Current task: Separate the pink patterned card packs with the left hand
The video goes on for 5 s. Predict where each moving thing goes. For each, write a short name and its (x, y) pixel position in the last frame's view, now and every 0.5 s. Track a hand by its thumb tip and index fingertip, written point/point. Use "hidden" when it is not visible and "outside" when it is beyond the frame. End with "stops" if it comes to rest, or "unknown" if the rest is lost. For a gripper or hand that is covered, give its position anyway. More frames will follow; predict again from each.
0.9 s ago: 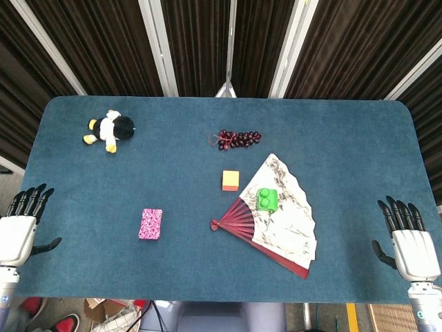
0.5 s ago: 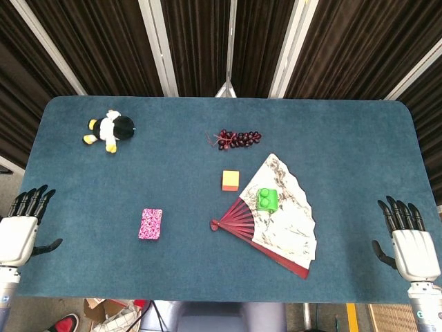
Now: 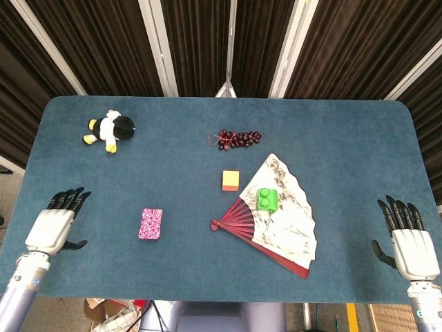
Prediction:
pink patterned card pack: (151, 223) (151, 223) (151, 224) (152, 223) (146, 219) (118, 218) (113, 223) stops
left robot hand: (87, 241)/(90, 192) (131, 243)/(141, 200) (143, 243)/(152, 204) (149, 241)/(158, 207) (143, 237)/(153, 202) (115, 236)/(124, 200) (111, 241)/(119, 203) (121, 238)/(129, 194) (136, 240)/(145, 202) (146, 240)/(155, 205) (150, 243)/(161, 208)

